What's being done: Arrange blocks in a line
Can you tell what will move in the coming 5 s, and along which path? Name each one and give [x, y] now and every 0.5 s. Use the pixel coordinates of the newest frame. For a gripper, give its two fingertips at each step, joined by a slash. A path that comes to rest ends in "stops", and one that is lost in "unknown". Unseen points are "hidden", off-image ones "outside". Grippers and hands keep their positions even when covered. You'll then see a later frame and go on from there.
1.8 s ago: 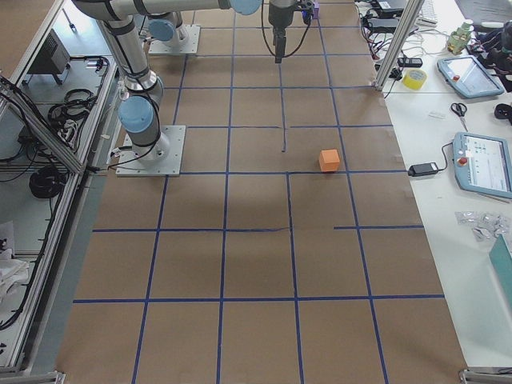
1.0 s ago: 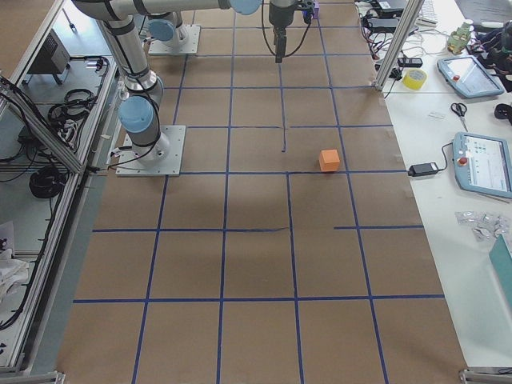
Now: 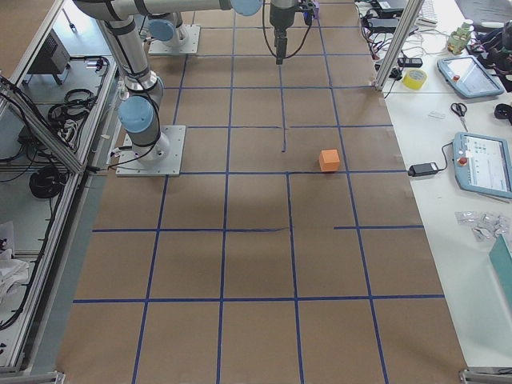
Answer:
orange cube: [329, 160] [329, 160] [329, 160] [329, 160] [329, 160] [329, 160] [329, 160] [329, 160] [328, 153] [325, 130] [322, 107]
robot's right gripper: [278, 49]/[279, 65] [278, 50]/[279, 66] [289, 73]/[289, 88] [303, 108]/[304, 124] [315, 127]/[316, 144] [322, 135]/[324, 153] [325, 147]/[328, 165] [325, 151]/[329, 169] [328, 157]/[331, 170] [330, 147]/[333, 159] [324, 110]/[326, 120]

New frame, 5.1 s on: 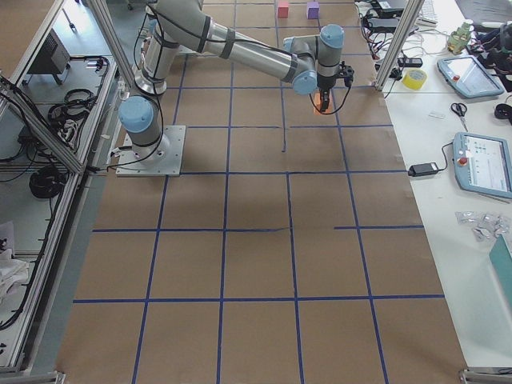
orange cube: [322, 103] [312, 88] [306, 78] stops
robot's left gripper: outside outside outside outside outside outside outside outside [301, 21]/[305, 28] [307, 49]/[310, 58] [307, 64]/[311, 74]
robot's right gripper: [322, 104]/[323, 114] [310, 83]/[310, 93] [305, 77]/[305, 85] [304, 74]/[305, 82] [303, 74]/[304, 84] [306, 66]/[307, 79] [309, 58]/[310, 72] [299, 60]/[304, 75] [283, 66]/[286, 82] [280, 61]/[283, 77] [273, 57]/[277, 73]

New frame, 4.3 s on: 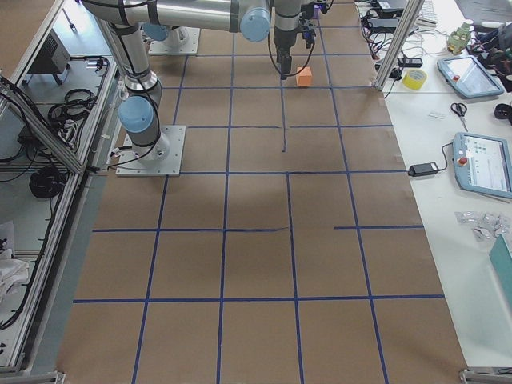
orange cube: [304, 76] [304, 76] [304, 76] [305, 70] [306, 61] [309, 30] [311, 6] [305, 7] [299, 8] stops
robot's left gripper: [306, 39]/[309, 47] [307, 58]/[311, 68] [307, 68]/[310, 78] [306, 74]/[309, 81] [311, 59]/[313, 65] [316, 27]/[318, 33] [313, 6]/[314, 10] [308, 0]/[309, 5] [303, 2]/[304, 6] [303, 5]/[303, 9] [302, 7]/[302, 11]
robot's right gripper: [280, 64]/[283, 80] [278, 58]/[282, 74] [271, 57]/[274, 73] stops

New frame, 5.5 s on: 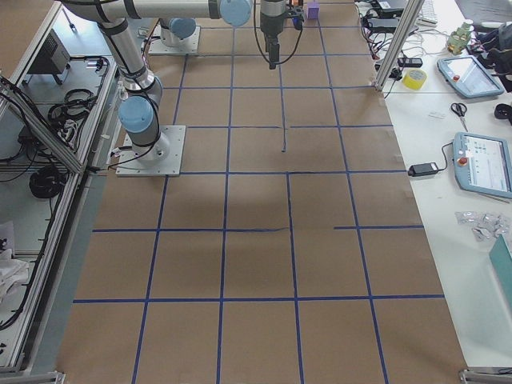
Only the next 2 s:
robot's left gripper: [300, 9]/[301, 13] [300, 11]/[300, 16] [299, 5]/[300, 13] outside outside

